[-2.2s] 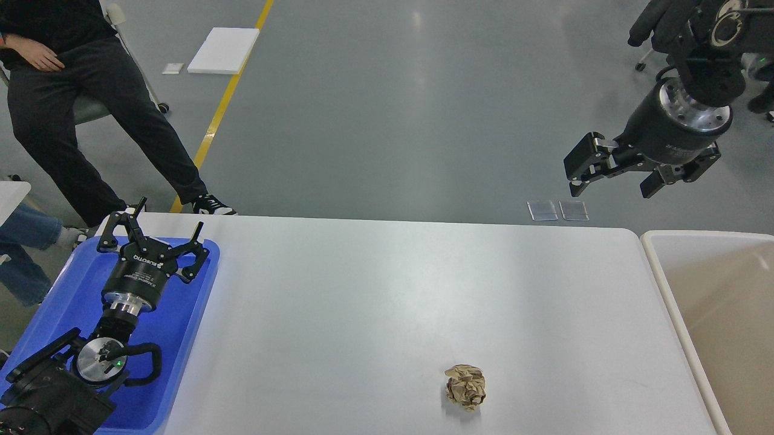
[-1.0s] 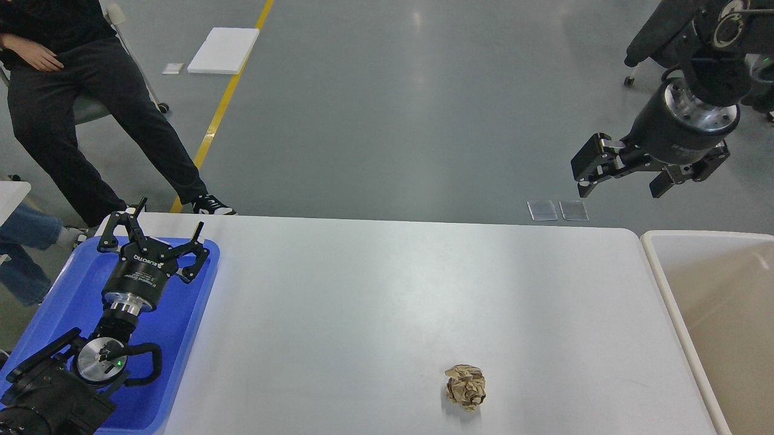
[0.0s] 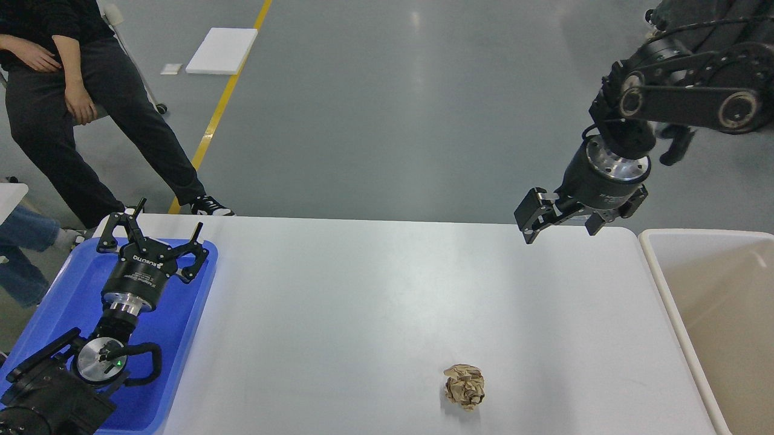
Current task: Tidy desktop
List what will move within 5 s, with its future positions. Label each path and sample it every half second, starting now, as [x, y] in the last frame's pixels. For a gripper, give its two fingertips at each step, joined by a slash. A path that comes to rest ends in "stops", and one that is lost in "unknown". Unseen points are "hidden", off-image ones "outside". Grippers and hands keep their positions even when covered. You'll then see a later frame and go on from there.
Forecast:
robot's right gripper: [518, 231]/[574, 226] [487, 262]/[539, 248] [468, 295]/[517, 275] [460, 329]/[506, 306] [465, 331]/[510, 311] [479, 341]/[525, 321] [436, 367]/[486, 355] [432, 353]/[480, 347] [433, 364]/[481, 357] [437, 365]/[484, 359] [438, 384]/[485, 378]

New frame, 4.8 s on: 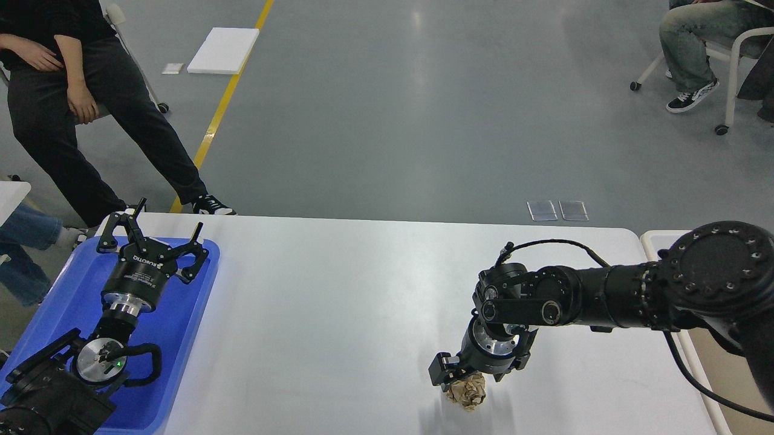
crumpled brown paper ball: [466, 388] [463, 388] [464, 389] [465, 390] [459, 381] [448, 336] [456, 254] [463, 198] [522, 154] [630, 170] [729, 199]
robot's right gripper: [437, 380]/[485, 373] [438, 382]/[485, 378] [442, 383]/[479, 381] [461, 394]/[461, 394] [452, 373]/[452, 373] [437, 339]/[437, 339] [446, 251]/[446, 251] [453, 194]/[453, 194] [513, 150]/[513, 150] [636, 146]/[636, 146] [721, 193]/[721, 193]

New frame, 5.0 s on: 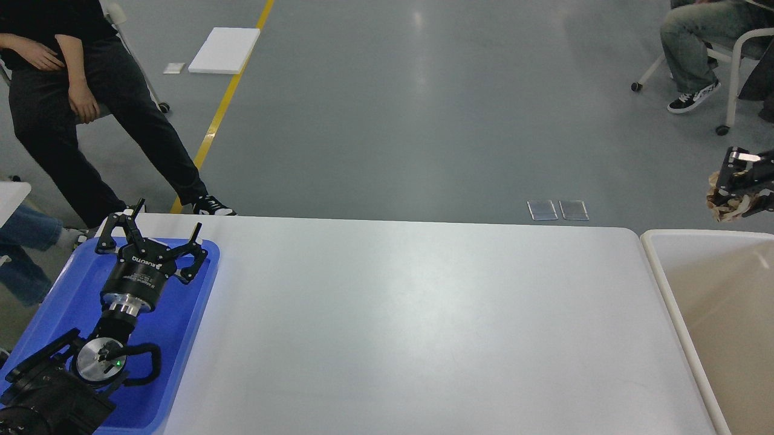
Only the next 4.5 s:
crumpled brown paper ball: [728, 197] [752, 243] [767, 282] [767, 302] [756, 301] [759, 318] [761, 315] [770, 315] [720, 345] hidden
robot's right gripper: [719, 190]/[719, 190] [749, 239]/[749, 239] [773, 276]/[773, 276] outside [767, 295]/[767, 295] outside outside outside outside [754, 260]/[764, 307]

